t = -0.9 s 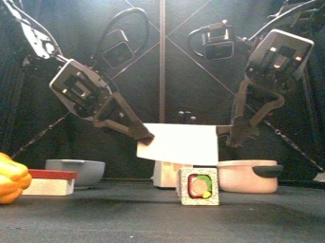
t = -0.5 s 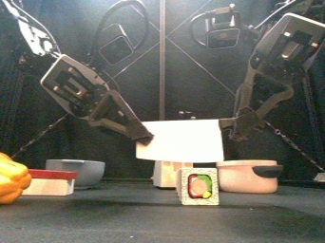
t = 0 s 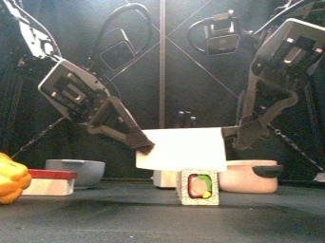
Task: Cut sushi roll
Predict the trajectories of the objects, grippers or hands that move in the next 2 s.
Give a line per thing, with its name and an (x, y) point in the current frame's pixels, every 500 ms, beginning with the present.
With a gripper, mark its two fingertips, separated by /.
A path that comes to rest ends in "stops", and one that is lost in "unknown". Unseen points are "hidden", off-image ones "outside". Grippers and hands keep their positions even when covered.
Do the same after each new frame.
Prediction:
white cleaver with black handle: (187, 148) (188, 157) (188, 177) (189, 177) (192, 177)
left gripper: (151, 150)/(152, 148) (152, 161)/(153, 158) (150, 179)/(151, 176) (150, 179)/(151, 176) (148, 181)/(150, 178)
right gripper: (241, 148)/(237, 145) (243, 157)/(239, 154) (245, 176)/(242, 171) (246, 176)/(243, 172) (254, 176)/(250, 172)

